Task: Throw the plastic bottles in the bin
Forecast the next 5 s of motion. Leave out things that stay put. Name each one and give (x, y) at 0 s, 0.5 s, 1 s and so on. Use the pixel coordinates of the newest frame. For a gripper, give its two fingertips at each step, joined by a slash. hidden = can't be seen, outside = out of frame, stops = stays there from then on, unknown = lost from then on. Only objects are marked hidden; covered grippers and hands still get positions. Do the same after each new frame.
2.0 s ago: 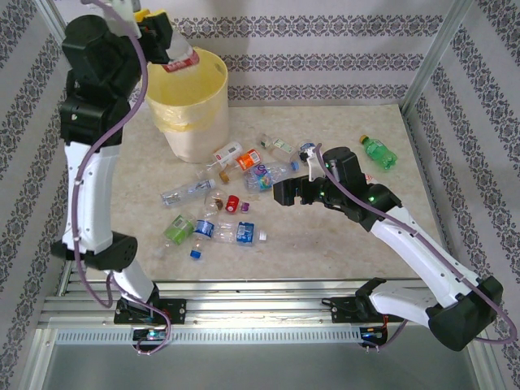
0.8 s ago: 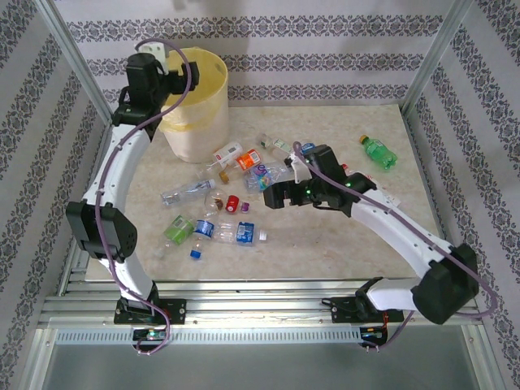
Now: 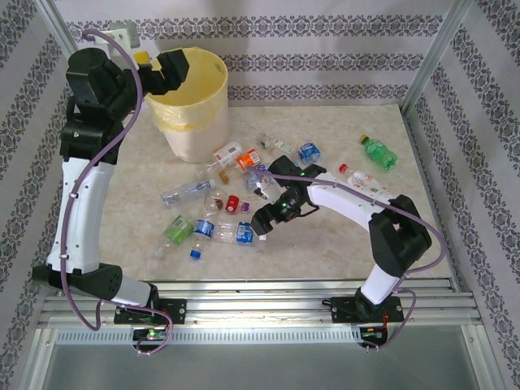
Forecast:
blue-label bottle with white cap: (239, 234) (239, 234) (238, 233) (236, 232) (242, 232) (246, 222) (249, 196) (254, 164) (257, 158) stops
robot's left gripper: (147, 55)/(181, 52) (136, 73)/(170, 71) (136, 78)/(170, 76) (137, 80)/(171, 78) (141, 84)/(174, 81) (154, 93)/(184, 88) (193, 104)/(221, 101) (229, 124)/(254, 121) (234, 131)/(259, 125) (239, 136)/(261, 128) (244, 134)/(256, 129)
robot's right gripper: (257, 231)/(276, 222) (257, 239)/(273, 228) (256, 242)/(269, 231) (255, 241)/(263, 234) (261, 246)/(265, 242) (264, 239)/(269, 235) (262, 210)/(267, 207) (262, 187)/(267, 184) (265, 183)/(270, 181) stops

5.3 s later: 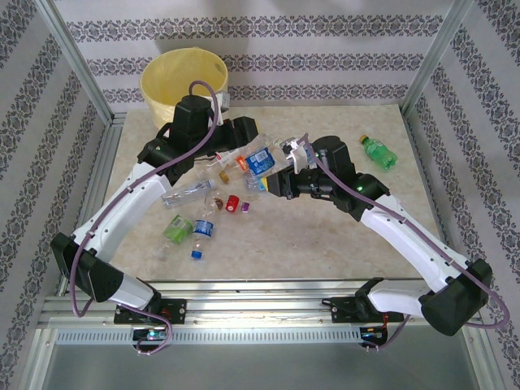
blue-label bottle with white cap: (258, 157) (257, 154) (249, 154) (240, 151) (218, 119) (192, 75) (171, 34) hidden (192, 103) hidden hidden
robot's left gripper: (244, 132)/(256, 128) (243, 129)/(256, 126) (235, 129)/(249, 127) (226, 124)/(241, 123) (203, 87)/(221, 89) (168, 37)/(190, 41) outside (148, 50)/(183, 49) (150, 49)/(185, 47) (201, 72)/(235, 81) (222, 93)/(252, 108)
robot's right gripper: (264, 182)/(269, 179) (256, 186)/(274, 177) (255, 190)/(275, 183) (256, 195)/(276, 188) (257, 198)/(278, 193) (260, 197)/(281, 192) (261, 194)/(283, 191) (264, 192)/(285, 190) (279, 195)/(304, 199) (310, 179)/(336, 185) (314, 179)/(335, 180)

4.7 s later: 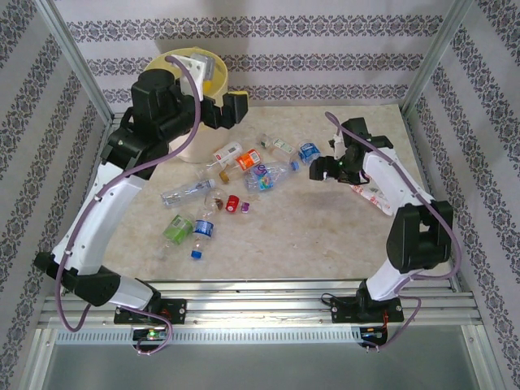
small clear blue-label bottle: (312, 158) (312, 158) (312, 158) (313, 158) (313, 160) (308, 150) (299, 142) (278, 147) (266, 151) (255, 145) (233, 123)
robot's left gripper: (212, 83)/(245, 95) (219, 96)/(250, 112) (211, 92)/(243, 110) (204, 92)/(237, 110) (204, 93)/(237, 110) (218, 107)/(249, 117) (239, 120)/(266, 119) (254, 127)/(278, 121) (259, 129)/(274, 124) (260, 129)/(272, 125) (227, 105)/(241, 101)
robot's right gripper: (314, 177)/(338, 181) (315, 178)/(335, 178) (317, 178)/(334, 176) (317, 177)/(333, 174) (321, 180)/(327, 179) (319, 182)/(324, 181) (304, 172)/(309, 170) (281, 180)/(285, 178) (275, 184)/(278, 182) (271, 185)/(281, 180) (267, 178)/(289, 169)

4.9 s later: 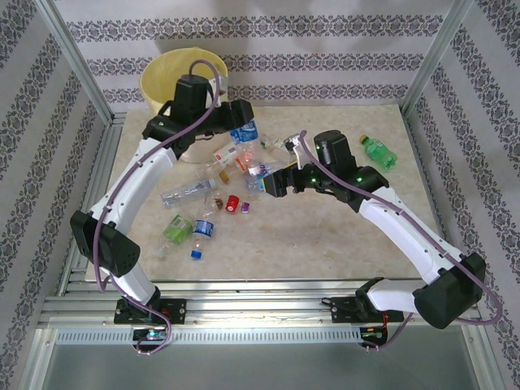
small clear blue-label bottle: (246, 140) (178, 54) (150, 19) (159, 34) (189, 104) (189, 104) (189, 104) hidden hidden hidden hidden
white-label bottle with red cap: hidden hidden hidden hidden (370, 191) (370, 191) (369, 191) (367, 192) (363, 193) (347, 197) (329, 176)
robot's left gripper: (238, 117)/(251, 112) (145, 10)/(168, 8) outside outside (152, 47)/(184, 41) (148, 39)/(183, 40) (154, 68)/(188, 74) (155, 73)/(188, 79) (156, 74)/(189, 79) (162, 81)/(194, 85) (190, 101)/(217, 100)
robot's right gripper: (264, 181)/(285, 170) (278, 174)/(300, 168) (278, 174)/(300, 168) (281, 171)/(305, 167) (329, 173)/(356, 180) (365, 177)/(394, 188) (371, 182)/(398, 190) (368, 182)/(393, 188) (356, 190)/(376, 195) (341, 202)/(350, 203) (326, 184)/(333, 184)

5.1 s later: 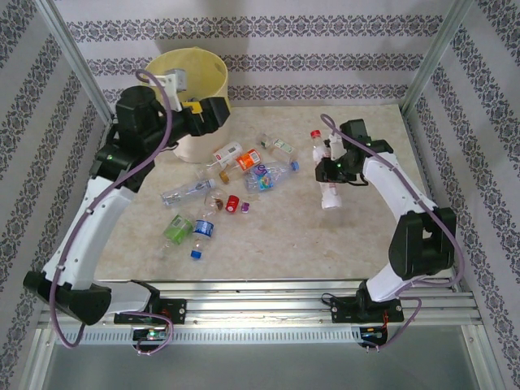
white-label bottle with red cap: (326, 171) (306, 169) (286, 167) (266, 164) (253, 147) (216, 108) (175, 68) (146, 41) (117, 13) (122, 25) (150, 65)
robot's left gripper: (201, 105)/(227, 103) (237, 126)/(260, 117) (244, 127)/(263, 116) (255, 121)/(260, 118) (248, 106)/(255, 104) (197, 62)/(206, 61) (153, 20)/(165, 19) outside outside outside (149, 44)/(183, 40)
robot's right gripper: (319, 177)/(327, 178) (277, 158)/(283, 156) (258, 165)/(264, 162) (258, 167)/(264, 165) (251, 166)/(273, 158) (262, 168)/(284, 163) (269, 167)/(292, 162) (272, 165)/(295, 161) (273, 164)/(296, 161) (273, 164)/(297, 160) (303, 160)/(329, 162)

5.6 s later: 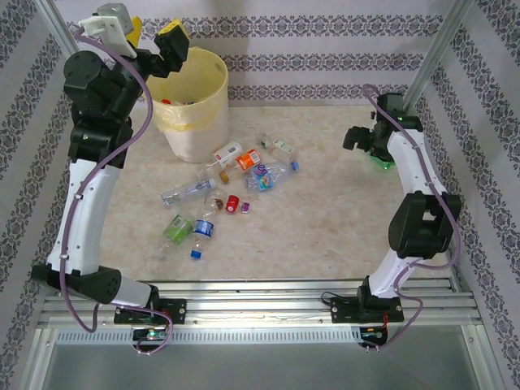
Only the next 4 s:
green bottle with yellow cap: (379, 152) (379, 152) (378, 152) (374, 151) (365, 148) (354, 143) (343, 138) (300, 128) (266, 133)
robot's left gripper: (139, 21)/(177, 22) (159, 78)/(190, 80) (154, 93)/(186, 93) (160, 93)/(192, 93) (161, 95)/(192, 94) (162, 94)/(194, 94) (200, 96)/(228, 95) (230, 91)/(254, 83) (240, 108)/(262, 98)
robot's right gripper: (351, 145)/(378, 154) (373, 143)/(402, 145) (368, 145)/(395, 146) (363, 155)/(389, 157) (364, 155)/(385, 159) (369, 162)/(382, 165) (340, 152)/(353, 155) (296, 137)/(308, 138) (259, 149)/(270, 147)

